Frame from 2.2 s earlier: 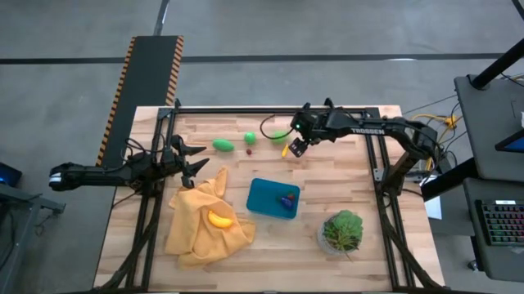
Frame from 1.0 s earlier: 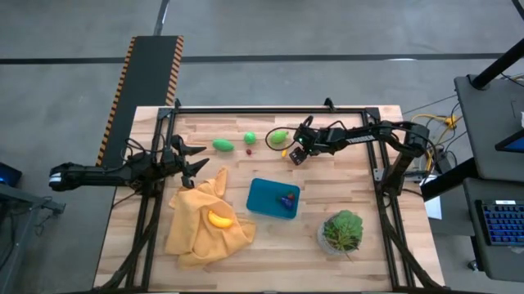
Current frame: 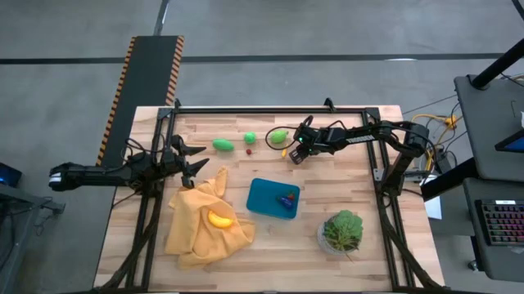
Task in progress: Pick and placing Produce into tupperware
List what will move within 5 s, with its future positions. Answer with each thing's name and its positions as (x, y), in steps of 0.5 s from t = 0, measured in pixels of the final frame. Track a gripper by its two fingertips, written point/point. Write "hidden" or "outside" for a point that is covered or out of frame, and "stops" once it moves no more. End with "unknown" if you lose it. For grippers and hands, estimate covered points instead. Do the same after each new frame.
small orange-pink toy produce: hidden hidden hidden hidden (278, 182) (282, 189) hidden hidden hidden (292, 198) (292, 198)
robot's right gripper: (299, 150)/(303, 148) (298, 152)/(301, 149) (284, 158)/(287, 154) (272, 165)/(273, 161) (277, 185)/(278, 180) (285, 194)/(286, 189) (291, 196)/(292, 191) (291, 197)/(292, 190) (286, 188)/(288, 182) (269, 167)/(271, 158) (272, 141)/(283, 133)

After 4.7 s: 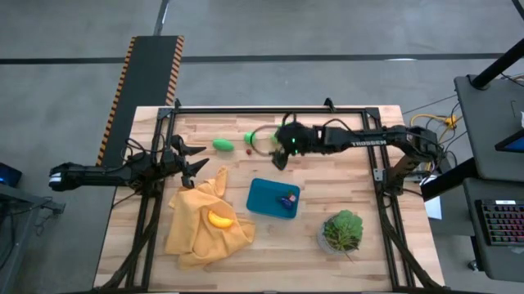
robot's right gripper: (270, 152)/(277, 142) (272, 146)/(283, 138) (278, 151)/(289, 145) (279, 155)/(290, 149) (282, 153)/(289, 149) (285, 153)/(288, 151) (285, 155)/(286, 154) (278, 160)/(279, 159) (276, 175)/(277, 174) (283, 189)/(283, 188) (287, 190)/(288, 189)

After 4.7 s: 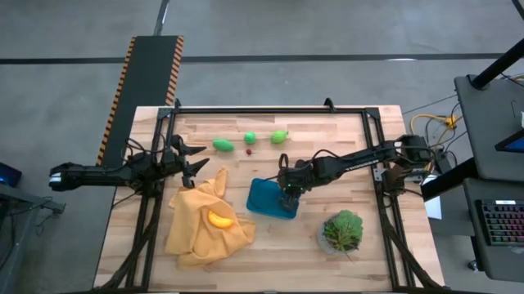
robot's right gripper: (287, 190)/(287, 189) (287, 191)/(288, 189) (280, 191)/(281, 185) (270, 172)/(272, 153) (277, 133)/(280, 114) (281, 140)/(281, 123) (278, 144)/(276, 127) (277, 147)/(276, 132) (279, 146)/(278, 130) (281, 148)/(279, 134) (280, 145)/(279, 136)

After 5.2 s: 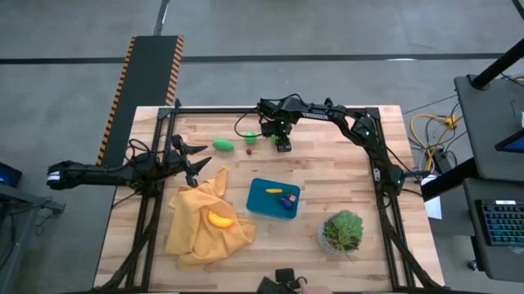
light green toy gourd: (278, 137) (279, 136) (277, 131) (274, 145) (272, 158) (268, 170) (259, 178) (239, 180) (218, 176) (236, 173) (258, 178)
robot's right gripper: (280, 144)/(279, 136) (281, 144)/(280, 135) (279, 140)/(279, 131) (272, 146)/(271, 137) (273, 161)/(270, 151) (276, 180)/(274, 170) (270, 189)/(267, 178) (239, 191)/(234, 180) (216, 186)/(212, 174) (227, 184)/(225, 173) (259, 181)/(259, 170)

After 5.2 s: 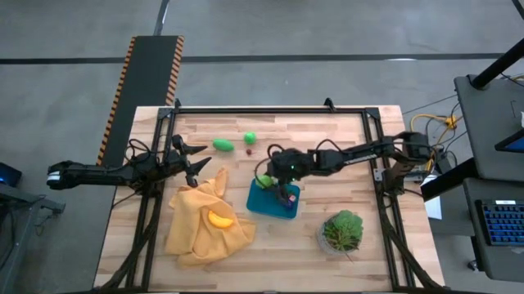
light green toy gourd: (264, 180) (271, 188) (274, 190) (274, 192) (265, 193) stops
robot's left gripper: (208, 148)/(211, 157) (208, 148)/(211, 157) (208, 148)/(211, 157) (208, 148)/(211, 157) (208, 148)/(211, 157) (208, 148)/(211, 157) (208, 148)/(211, 157) (208, 148)/(211, 157) (208, 148)/(212, 158) (208, 143)/(212, 152) (217, 134)/(225, 147)
robot's right gripper: (261, 189)/(261, 178) (270, 194)/(271, 184) (275, 198)/(277, 188) (274, 198)/(277, 187) (263, 192)/(265, 179) (253, 159)/(258, 147) (256, 146)/(260, 135) (261, 158)/(261, 157) (297, 166)/(297, 166) (300, 162)/(300, 162) (296, 163)/(296, 163)

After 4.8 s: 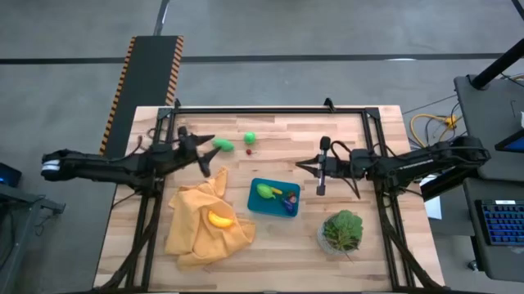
green toy cucumber: (223, 145) (223, 145) (223, 145) (223, 145) (223, 145) hidden hidden hidden hidden hidden (252, 153)
robot's left gripper: (213, 135)/(219, 144) (217, 136)/(224, 153) (217, 135)/(222, 150) (224, 139)/(224, 153) (227, 136)/(226, 150) (228, 139)/(227, 152) (227, 140)/(226, 153) (227, 142)/(226, 152) (227, 142)/(226, 151) (231, 140)/(232, 149) (248, 142)/(249, 151)

